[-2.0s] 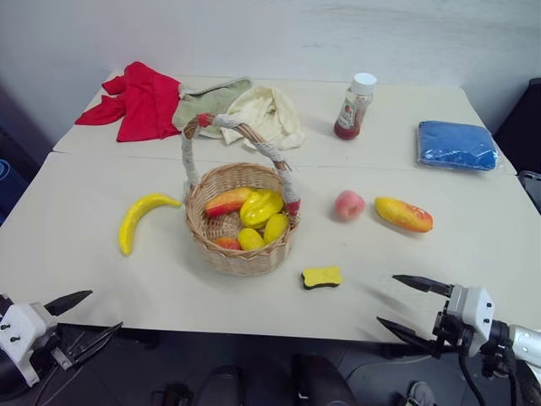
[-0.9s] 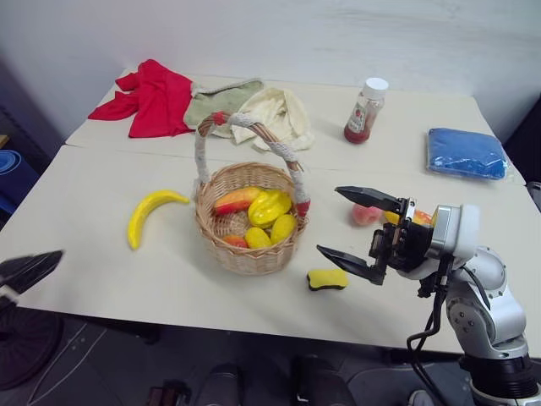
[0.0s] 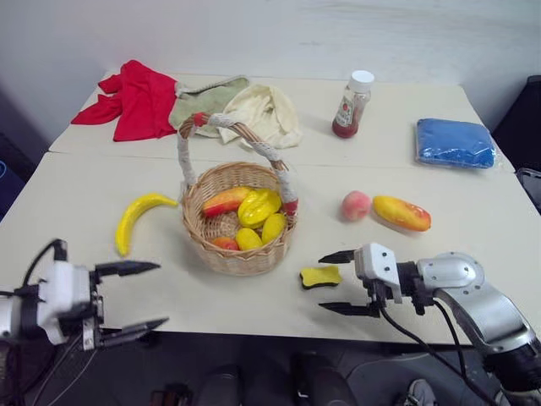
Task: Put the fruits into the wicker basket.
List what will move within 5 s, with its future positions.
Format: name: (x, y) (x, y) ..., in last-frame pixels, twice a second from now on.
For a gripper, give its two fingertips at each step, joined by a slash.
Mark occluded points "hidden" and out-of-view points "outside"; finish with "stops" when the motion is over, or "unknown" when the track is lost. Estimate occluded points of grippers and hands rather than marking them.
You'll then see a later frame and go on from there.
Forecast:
yellow and black sponge: (320, 277) (317, 277) (393, 263) (485, 252) (476, 248) hidden (483, 252) hidden hidden (489, 253) hidden
yellow banana: (138, 215) (139, 213) (141, 215) (141, 217) (133, 220) (145, 212) (133, 216) (127, 214) (134, 203) (230, 182) (238, 221)
left gripper: (161, 266)/(168, 319) (192, 288)/(196, 345) (212, 276)/(218, 330) (231, 262)/(238, 313) (133, 250)/(156, 283) (4, 282)/(41, 285) (89, 217)/(120, 222) (107, 222)/(119, 226) (117, 207)/(126, 215) (202, 177)/(211, 193) (177, 185)/(187, 219)
right gripper: (318, 261)/(318, 304) (314, 271)/(315, 287) (389, 259)/(387, 272) (480, 249)/(474, 261) (444, 194)/(415, 230) (325, 175)/(310, 236) (316, 184)/(302, 242) (320, 182)/(305, 238) (346, 187)/(328, 236) (389, 214)/(367, 250) (419, 231)/(392, 259)

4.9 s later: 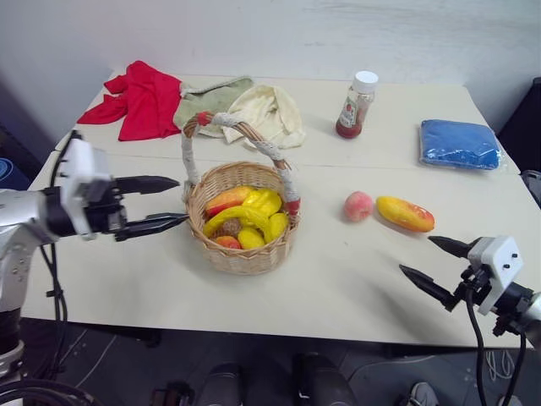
yellow banana: (238, 221) (235, 222) (232, 223) stops
pink peach: (358, 206) (357, 203) (349, 197) (307, 167) (263, 167) (269, 188) (264, 198) stops
yellow-red mango: (406, 214) (402, 213) (399, 212) (397, 210) (396, 210) (402, 211) (395, 209) (397, 209) (376, 190) (285, 158) (224, 200)
wicker basket: (243, 210) (238, 210) (235, 211) stops
left gripper: (180, 184)/(189, 217) (164, 190)/(176, 228) (155, 196)/(168, 236) (155, 191)/(169, 229) (153, 194)/(169, 230) (164, 198)/(177, 237) (177, 199)/(188, 240) (184, 211)/(193, 250) (174, 214)/(185, 254) (163, 209)/(179, 246) (159, 211)/(178, 246)
right gripper: (428, 237)/(399, 266) (385, 206)/(365, 231) (344, 179)/(329, 201) (296, 147)/(288, 169) (253, 140)/(244, 169) (364, 165)/(349, 199) (454, 222)/(429, 251) (419, 200)/(399, 229) (376, 177)/(362, 200) (285, 142)/(279, 172) (268, 121)/(264, 160)

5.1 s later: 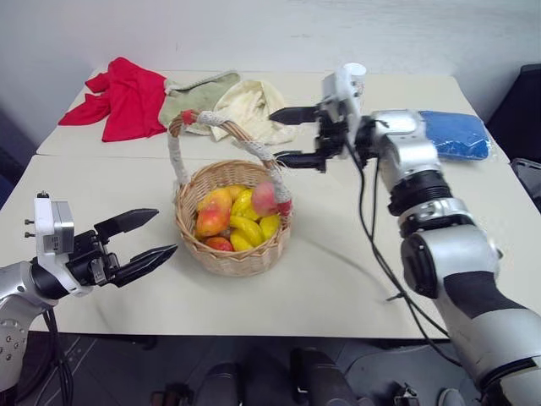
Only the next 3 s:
yellow banana: (230, 225) (226, 226) (229, 225) (274, 181) (362, 173) (365, 172) (359, 172)
pink peach: (266, 198) (260, 198) (265, 197) (315, 158) (410, 171) (413, 170) (407, 168)
yellow-red mango: (214, 212) (195, 217) (200, 216) (249, 159) (354, 150) (357, 150) (351, 149)
wicker basket: (232, 210) (226, 211) (230, 210) (288, 151) (382, 157) (385, 158) (379, 156)
left gripper: (159, 211)/(178, 246) (152, 217)/(170, 253) (156, 216)/(174, 251) (165, 210)/(183, 246) (172, 208)/(186, 242) (168, 214)/(184, 247) (150, 244)/(169, 275)
right gripper: (269, 118)/(265, 158) (306, 186)/(308, 222) (264, 197)/(262, 212) (333, 157)/(326, 167) (423, 161)/(409, 168) (440, 174)/(407, 192) (416, 208)/(398, 248)

